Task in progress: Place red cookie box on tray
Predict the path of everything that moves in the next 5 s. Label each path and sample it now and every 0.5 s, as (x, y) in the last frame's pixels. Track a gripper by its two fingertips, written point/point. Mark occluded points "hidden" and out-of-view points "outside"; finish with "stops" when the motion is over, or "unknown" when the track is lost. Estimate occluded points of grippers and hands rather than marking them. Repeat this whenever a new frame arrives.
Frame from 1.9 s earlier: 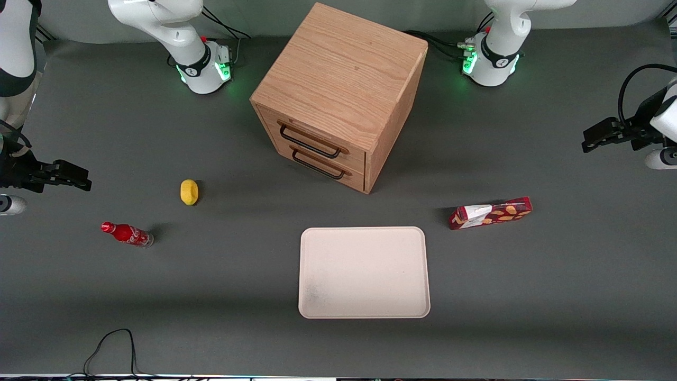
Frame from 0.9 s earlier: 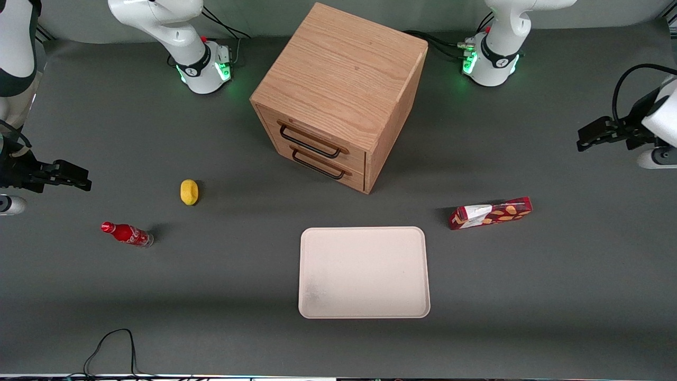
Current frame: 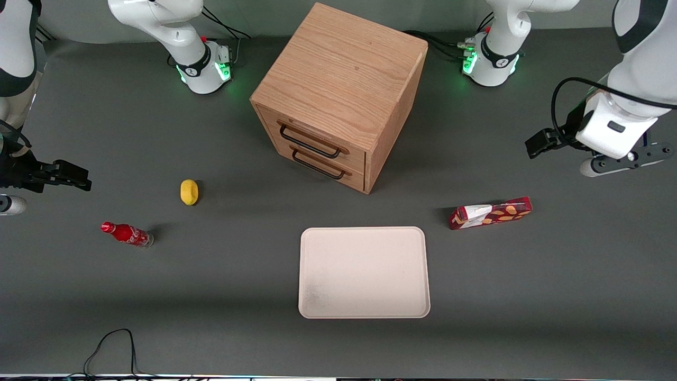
red cookie box: (491, 213) (491, 213) (491, 213) (491, 213) (491, 213) (491, 213) (491, 213) (490, 212) (507, 204) (535, 192) (544, 189)
gripper: (531, 155)/(572, 145) (536, 177)/(550, 144) (554, 190)/(543, 152) (534, 207)/(520, 175) (516, 220)/(504, 190) (503, 220)/(493, 192) (495, 221)/(487, 195) (491, 212)/(489, 207) (493, 210)/(493, 210) (527, 195)/(526, 194) (563, 170)/(562, 169)

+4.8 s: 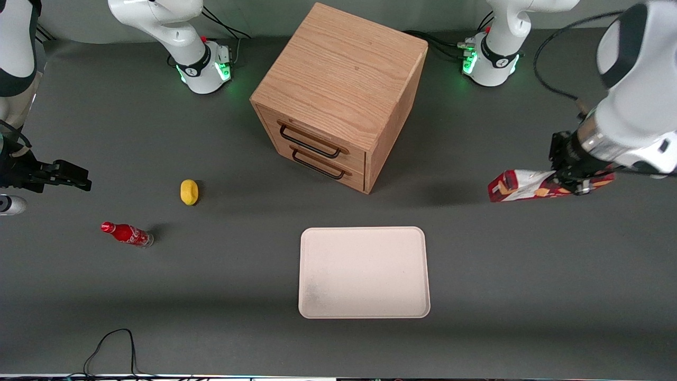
red cookie box: (551, 184) (533, 196) (515, 209) (479, 200) (462, 197) (442, 220) (426, 243) (419, 260) (419, 267) stops
gripper: (550, 180)/(550, 179) (563, 173)/(562, 171) (513, 206)/(513, 205) (477, 199)/(478, 198) (462, 195)/(464, 195) (442, 209)/(443, 209) (422, 246)/(423, 246) (417, 264)/(418, 264) (419, 268)/(420, 268) (417, 269)/(418, 269) (411, 270)/(426, 269)

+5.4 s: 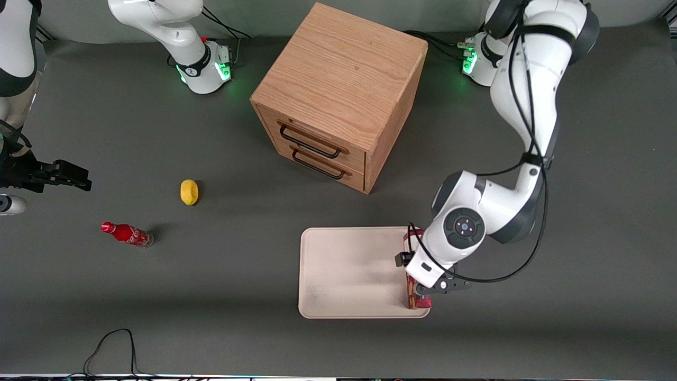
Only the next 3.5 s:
gripper: (405, 264)/(436, 260) (417, 220)/(457, 215) (454, 175)/(499, 166) (519, 174)/(563, 166) (568, 169)/(611, 164) (585, 164)/(628, 160) (576, 159)/(620, 156) (575, 158)/(620, 154)

